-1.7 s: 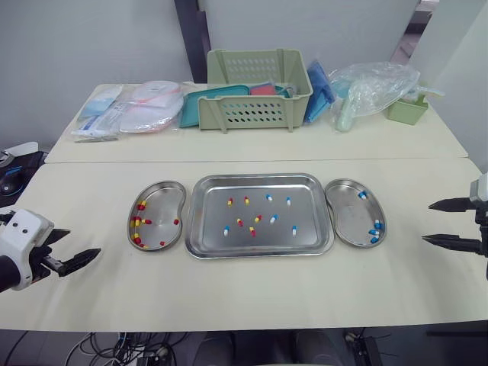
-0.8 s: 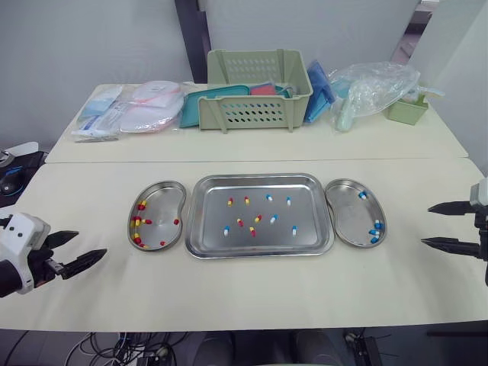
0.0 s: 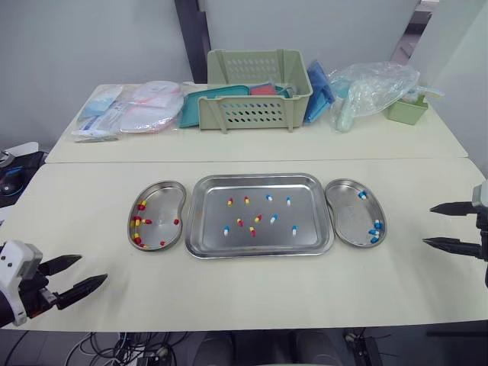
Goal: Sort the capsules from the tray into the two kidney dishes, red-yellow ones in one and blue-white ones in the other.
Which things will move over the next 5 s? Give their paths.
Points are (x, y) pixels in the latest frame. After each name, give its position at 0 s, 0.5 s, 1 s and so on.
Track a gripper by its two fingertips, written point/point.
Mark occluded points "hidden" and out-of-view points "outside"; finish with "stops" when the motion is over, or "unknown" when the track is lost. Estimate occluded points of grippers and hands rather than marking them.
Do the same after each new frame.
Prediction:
left gripper: (82, 256)/(108, 274) (135, 253)/(159, 277) (187, 249)/(209, 280) (178, 252)/(202, 281) (179, 247)/(201, 277) (184, 244)/(205, 275) stops
right gripper: (429, 210)/(422, 239) (433, 231)/(421, 258) (437, 252)/(420, 277) (415, 249)/(409, 286) (321, 219)/(323, 267) (265, 217)/(265, 242) (230, 218)/(226, 232) (224, 221)/(220, 233) stops

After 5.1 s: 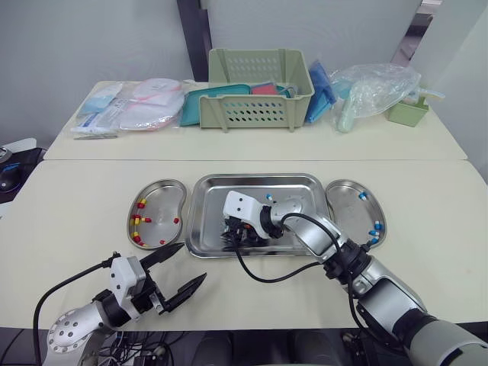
blue-white capsule: (226, 230) (258, 228) (290, 226) (341, 226) (368, 226) stops
left gripper: (185, 243)/(207, 273) (196, 244)/(213, 279) (207, 244)/(219, 286) (216, 245)/(225, 289) (219, 244)/(228, 288) (173, 248)/(189, 284) (96, 257)/(124, 278) (41, 261)/(77, 271) (76, 247)/(109, 262) (112, 234)/(142, 253) (157, 212)/(184, 231)
right gripper: (224, 224)/(220, 235) (256, 222)/(253, 233) (288, 220)/(285, 230) (338, 221)/(334, 228) (371, 214)/(359, 225) (388, 216)/(373, 235) (406, 227)/(394, 255) (414, 237)/(403, 271) (377, 239)/(365, 274) (341, 241)/(327, 276) (319, 241)/(302, 276)

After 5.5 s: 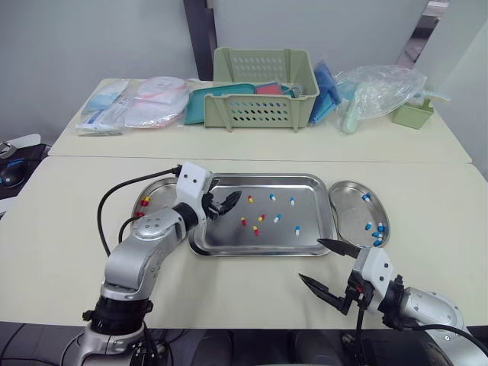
red-yellow capsule: hidden (235, 200) (235, 200) (231, 197) (174, 192) (156, 206) (153, 218) stops
left gripper: (219, 179)/(242, 191) (225, 190)/(244, 201) (229, 193)/(242, 199) (228, 192)/(236, 196) (172, 188)/(180, 191) (151, 196)/(165, 199) (125, 207)/(146, 213) (54, 244)/(91, 256) (43, 257)/(78, 269) (59, 258)/(92, 273) (84, 255)/(114, 274)
right gripper: (316, 239)/(298, 274) (316, 238)/(296, 270) (318, 247)/(298, 279) (319, 249)/(298, 282) (308, 240)/(293, 278) (294, 237)/(283, 278) (299, 236)/(291, 277) (381, 226)/(371, 263) (440, 219)/(432, 255) (398, 236)/(392, 278) (354, 247)/(346, 292)

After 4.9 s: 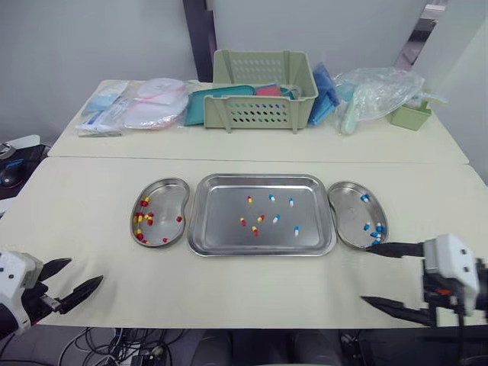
red-yellow capsule: (243, 221) (246, 221) (245, 221) (244, 221) (243, 221) (232, 215) (220, 209) (201, 205) (158, 212) (143, 225) (143, 226)
left gripper: (72, 259)/(104, 276) (128, 242)/(154, 267) (165, 230)/(186, 253) (201, 218)/(218, 239) (238, 206)/(250, 226) (229, 203)/(239, 218) (221, 200)/(228, 210) (204, 199)/(209, 205) (155, 203)/(166, 207) (124, 205)/(151, 214) (93, 232)/(124, 241)
right gripper: (364, 249)/(360, 297) (310, 238)/(293, 274) (309, 243)/(292, 280) (308, 249)/(290, 285) (307, 254)/(289, 290) (304, 249)/(286, 286) (300, 244)/(284, 282) (293, 239)/(279, 279) (276, 236)/(267, 278) (285, 234)/(276, 275) (335, 236)/(325, 275)

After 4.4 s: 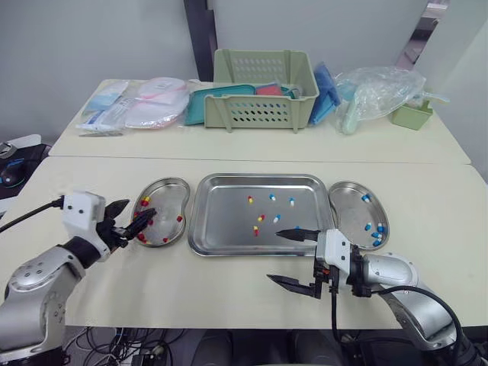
left gripper: (130, 200)/(156, 209) (99, 226)/(129, 236) (69, 253)/(102, 262) (55, 274)/(90, 285) (114, 262)/(140, 284) (188, 227)/(208, 256) (223, 219)/(240, 244) (249, 212)/(257, 236) (255, 219)/(260, 239) (258, 223)/(262, 240) (262, 226)/(263, 233)
right gripper: (275, 233)/(266, 275) (325, 235)/(315, 275) (375, 237)/(365, 274) (412, 241)/(401, 277) (385, 249)/(373, 288) (330, 246)/(312, 282) (325, 247)/(306, 282) (324, 253)/(305, 287) stops

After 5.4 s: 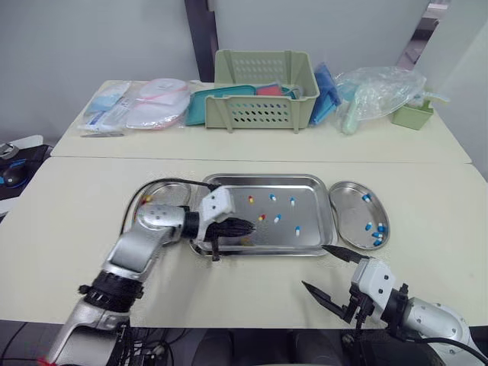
red-yellow capsule: (249, 228) (163, 209) (150, 210) (154, 231) stops
left gripper: (254, 225)/(255, 230) (168, 206)/(170, 208) (146, 204)/(156, 207) (129, 202)/(142, 205) (73, 221)/(90, 223) (48, 248)/(77, 250) (30, 268)/(69, 271) (40, 261)/(77, 268) (49, 254)/(86, 265) (69, 251)/(103, 267) (104, 252)/(132, 274)
right gripper: (321, 246)/(301, 281) (298, 240)/(285, 280) (287, 236)/(277, 277) (288, 237)/(277, 277) (314, 234)/(302, 273) (383, 232)/(369, 268) (437, 231)/(422, 264) (431, 233)/(418, 266) (426, 235)/(415, 269) (409, 239)/(397, 274) (373, 247)/(359, 284)

